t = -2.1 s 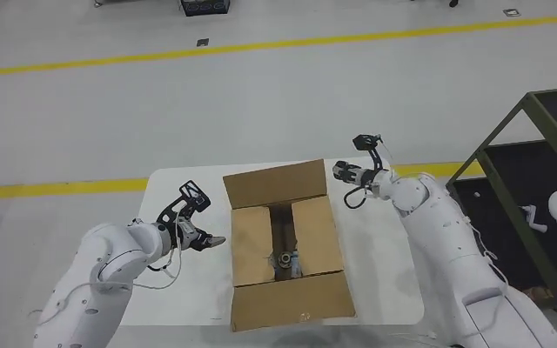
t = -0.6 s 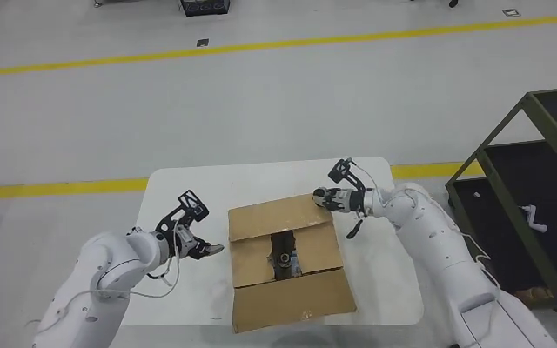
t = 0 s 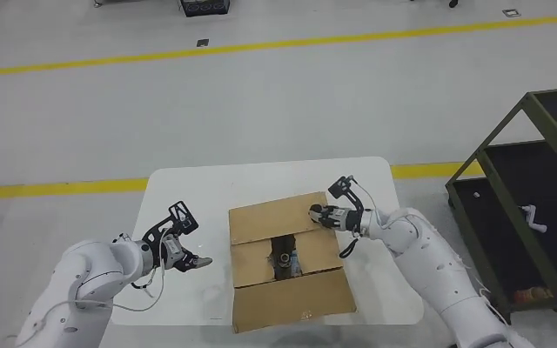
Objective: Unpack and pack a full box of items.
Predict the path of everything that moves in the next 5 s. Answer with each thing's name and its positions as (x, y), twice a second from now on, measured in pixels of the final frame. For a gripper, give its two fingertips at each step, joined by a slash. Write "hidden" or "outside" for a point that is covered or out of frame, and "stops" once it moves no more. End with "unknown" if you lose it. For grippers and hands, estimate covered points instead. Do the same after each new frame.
brown cardboard box: (290, 257) (290, 257) (290, 257) (290, 257) (290, 257) (290, 257) (290, 257) (290, 256) (286, 247) stops
robot's left gripper: (184, 223)/(211, 265) (187, 225)/(214, 268) (201, 244)/(215, 299) (207, 245)/(219, 302) (210, 262)/(218, 321) (213, 264)/(220, 324) (221, 273)/(225, 332) (229, 272)/(232, 332) (226, 252)/(238, 308) (225, 229)/(245, 276) (217, 225)/(242, 267)

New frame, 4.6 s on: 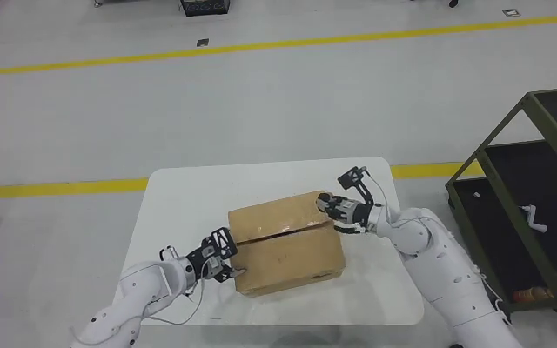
brown cardboard box: (285, 243) (285, 243) (285, 243) (285, 243) (285, 243) (285, 243) (285, 243) (285, 243) (292, 242) (299, 242) (299, 242)
robot's left gripper: (224, 227)/(245, 274) (216, 225)/(241, 267) (206, 233)/(232, 275) (173, 214)/(216, 247) (170, 215)/(214, 245) (184, 236)/(204, 245) (213, 247)/(214, 247) (230, 250)/(230, 251) (240, 239)/(240, 239) (223, 232)/(242, 244) (200, 240)/(237, 263)
robot's right gripper: (315, 203)/(315, 203) (296, 221)/(297, 221) (297, 217)/(297, 216) (297, 217)/(297, 217) (297, 217)/(297, 217) (299, 218)/(300, 218) (302, 216)/(302, 216) (307, 219)/(307, 219) (312, 218)/(313, 218) stops

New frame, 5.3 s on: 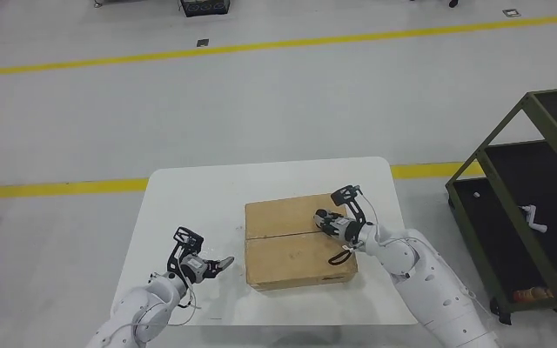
robot's left gripper: (197, 240)/(234, 261) (203, 240)/(239, 261) (207, 237)/(242, 257) (218, 231)/(245, 247) (229, 228)/(229, 228) (217, 227)/(230, 233) (213, 233)/(247, 257) (225, 228)/(257, 255) (224, 220)/(253, 239) (212, 215)/(250, 237) (210, 209)/(249, 230)

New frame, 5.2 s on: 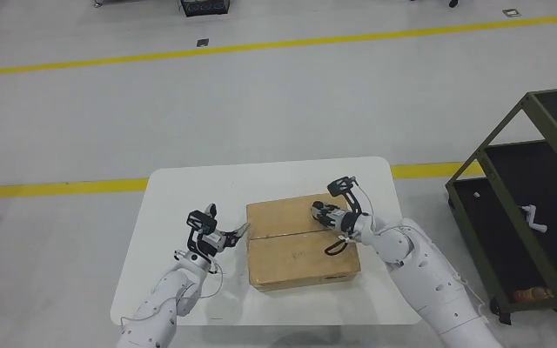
robot's left gripper: (211, 205)/(251, 226) (209, 204)/(249, 224) (207, 203)/(248, 223) (216, 200)/(256, 222) (232, 195)/(272, 222) (242, 194)/(281, 224) (255, 189)/(293, 222) (268, 187)/(306, 223) (275, 185)/(312, 223) (281, 181)/(318, 219) (276, 176)/(312, 214)
robot's right gripper: (310, 210)/(310, 210) (305, 221)/(305, 221) (302, 228)/(302, 228) (303, 225)/(303, 225) (306, 222)/(306, 222) (317, 219)/(317, 219) (334, 218)/(334, 218) (339, 216)/(339, 216) (337, 223)/(337, 223) (347, 218)/(347, 218) (357, 213)/(366, 211)

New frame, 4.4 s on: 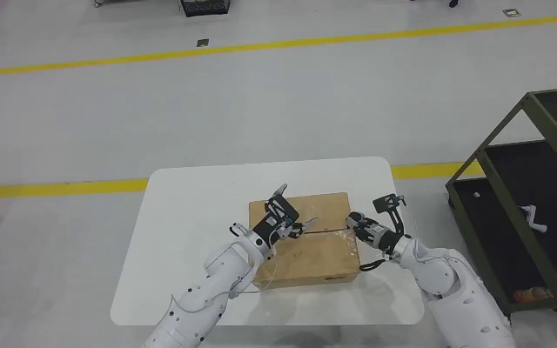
robot's left gripper: (281, 182)/(318, 221) (275, 175)/(313, 213) (272, 175)/(310, 212) (266, 173)/(306, 208) (266, 172)/(305, 208) (245, 173)/(286, 205) (206, 192)/(251, 215) (186, 207)/(231, 226) (188, 211)/(232, 229) (201, 220)/(241, 238) (216, 236)/(251, 253)
robot's right gripper: (345, 220)/(345, 219) (354, 214)/(361, 212) (363, 213)/(374, 210) (340, 234)/(360, 218) (321, 256)/(341, 230) (325, 260)/(344, 229) (319, 266)/(338, 228) (309, 254)/(330, 217) (299, 252)/(316, 219) (308, 227)/(308, 227) (313, 221)/(314, 221)

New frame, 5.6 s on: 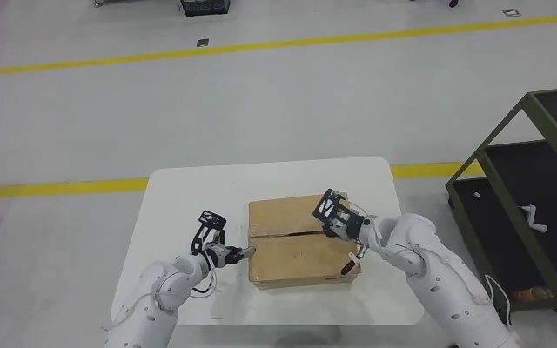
robot's right gripper: (315, 216)/(315, 216) (321, 220)/(321, 220) (321, 219)/(322, 219) (308, 211)/(309, 211) (313, 214)/(313, 214) (334, 223)/(335, 223) (334, 227)/(334, 227) (337, 227)/(338, 226) (342, 229)/(342, 229) (344, 230)/(346, 226) (342, 247)/(365, 205)

